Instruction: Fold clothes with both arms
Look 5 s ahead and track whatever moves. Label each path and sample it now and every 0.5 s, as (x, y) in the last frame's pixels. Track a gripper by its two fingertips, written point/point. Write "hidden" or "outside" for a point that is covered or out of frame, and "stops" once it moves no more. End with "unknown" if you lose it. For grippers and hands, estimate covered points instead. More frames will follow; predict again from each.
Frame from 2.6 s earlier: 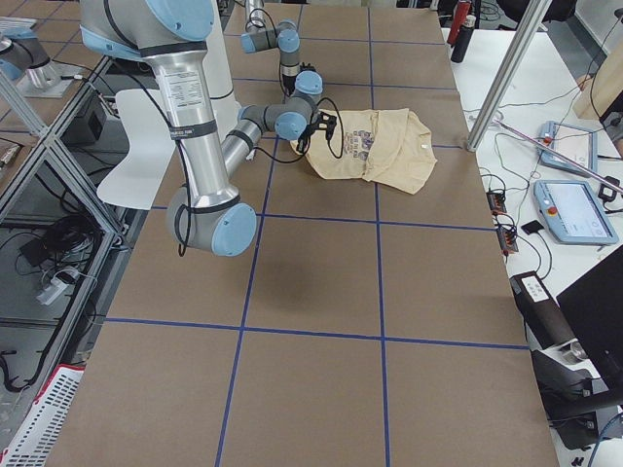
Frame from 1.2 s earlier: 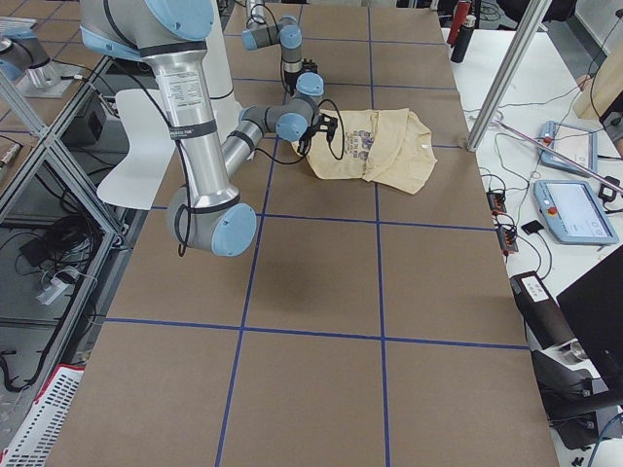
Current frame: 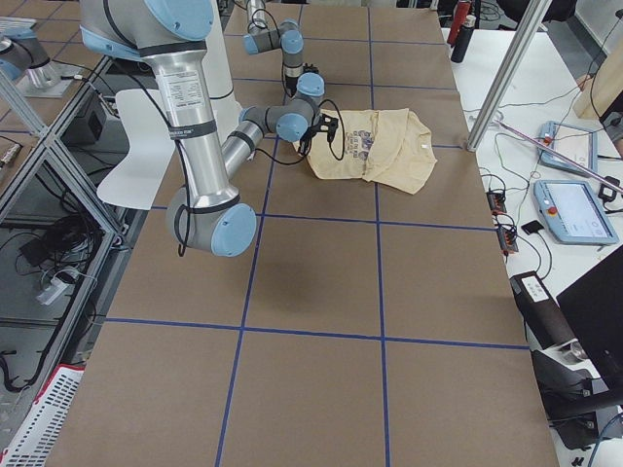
pale yellow T-shirt: (366, 146) (366, 146) (357, 143) (347, 140) (351, 139) (361, 139) (370, 139) (371, 141) stops
robot's left gripper: (296, 110)/(297, 110) (297, 106)/(297, 106) (296, 91)/(296, 91) (274, 94)/(274, 94) (278, 87)/(278, 87) (316, 70)/(316, 70) (350, 69)/(350, 69) (380, 75)/(380, 75) (387, 93)/(387, 94) (384, 101)/(384, 101) (388, 98)/(388, 98)
robot's right gripper: (304, 154)/(304, 155) (305, 154)/(304, 155) (300, 155)/(300, 156) (272, 153)/(272, 153) (282, 144)/(281, 144) (330, 138)/(330, 139) (369, 134)/(369, 135) (399, 148)/(399, 148) (401, 156)/(400, 156) (398, 156)/(398, 156) (404, 158)/(403, 158)

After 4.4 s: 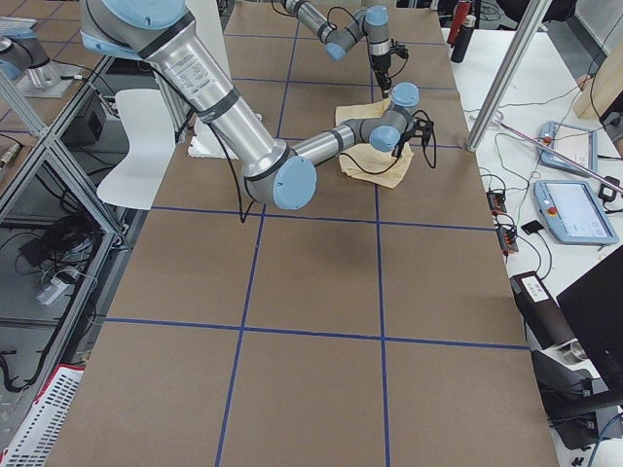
robot's left gripper: (384, 100)/(384, 100) (387, 99)/(387, 99) (393, 93)/(393, 94) (395, 92)/(395, 92) (396, 92)/(396, 93) (393, 88)/(399, 93) (391, 82)/(398, 88) (388, 78)/(395, 84) stops
robot's right gripper: (398, 155)/(398, 156) (402, 157)/(402, 158) (405, 162)/(405, 162) (406, 163)/(406, 163) (406, 158)/(406, 158) (407, 151)/(404, 163) (399, 145)/(393, 165) (371, 155)/(364, 175) (355, 163)/(348, 183) (350, 160)/(343, 178) (349, 161)/(345, 174)

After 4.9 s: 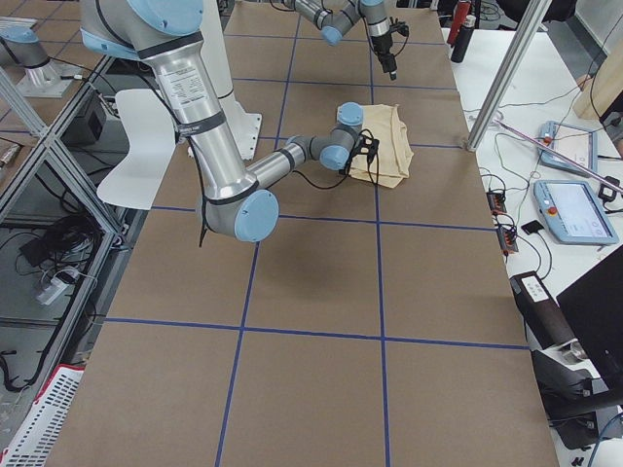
pale yellow T-shirt: (375, 144) (375, 144) (374, 146) (370, 151) (366, 156) (356, 161) (335, 164) (314, 167) (299, 169) (294, 171) (293, 171)
robot's left gripper: (387, 73)/(394, 80) (387, 73)/(393, 80) (386, 74)/(392, 82) (386, 74)/(392, 82) (386, 75)/(392, 82) (385, 75)/(392, 82) (385, 76)/(391, 83) (385, 75)/(391, 83) (384, 76)/(390, 84) (383, 77)/(389, 85) (371, 80)/(375, 86)
robot's right gripper: (349, 161)/(345, 174) (352, 163)/(347, 174) (352, 168)/(351, 171) (353, 169)/(352, 170) (346, 171)/(345, 172) (323, 180)/(323, 181) (289, 177)/(288, 178) (258, 168)/(258, 168) (241, 172)/(240, 172) (239, 171)/(236, 174) (271, 159)/(257, 174)

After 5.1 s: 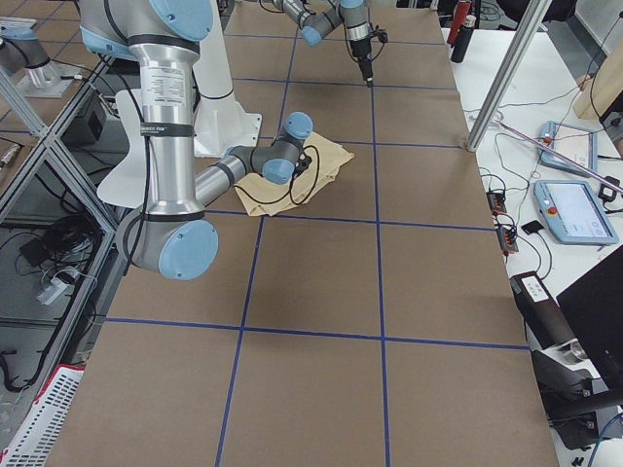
robot's left gripper: (367, 81)/(371, 87) (332, 97)/(336, 100) (318, 108)/(322, 112) (317, 118)/(322, 123) (315, 121)/(319, 126) (314, 120)/(318, 126) (309, 123)/(313, 128) (304, 126)/(308, 131) stops
robot's right gripper: (276, 157)/(262, 173) (317, 144)/(302, 163) (328, 143)/(314, 163) (331, 141)/(318, 162) stops

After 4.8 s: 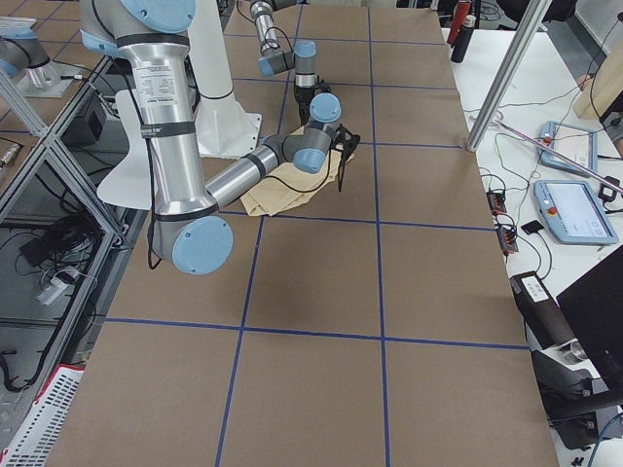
pale yellow T-shirt: (293, 171) (293, 171) (294, 171) (296, 170) (306, 164) (315, 159) (327, 154) (340, 149) (346, 147) stops
robot's left gripper: (304, 129)/(307, 134) (304, 130)/(307, 134) (304, 132)/(305, 134) (305, 131)/(305, 131) (323, 124)/(323, 124) (346, 122)/(346, 122) (371, 119)/(371, 119) (386, 121)/(386, 121) (395, 120)/(395, 121) (395, 115)/(399, 119) (386, 96)/(391, 102)
robot's right gripper: (334, 142)/(321, 163) (335, 144)/(321, 164) (335, 145)/(322, 165) (336, 146)/(322, 166) (336, 147)/(322, 167) (337, 148)/(323, 168) (337, 148)/(324, 168) (339, 149)/(325, 169) (339, 149)/(325, 169) (342, 148)/(330, 169) (344, 138)/(335, 158)

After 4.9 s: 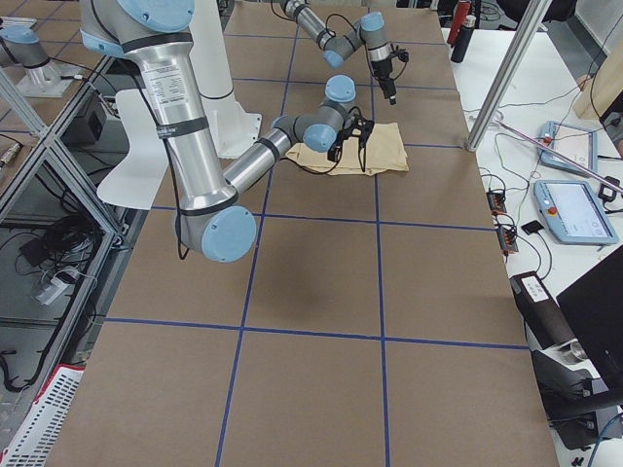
robot's left gripper: (388, 99)/(394, 105) (374, 78)/(377, 85) stops
robot's right gripper: (345, 140)/(335, 161) (329, 137)/(326, 155) (314, 144)/(316, 159) (305, 153)/(308, 166) (304, 157)/(308, 170) (303, 161)/(307, 173) (304, 162)/(308, 175) (308, 162)/(312, 175) (309, 166)/(313, 179) (309, 164)/(312, 177) (307, 158)/(311, 171)

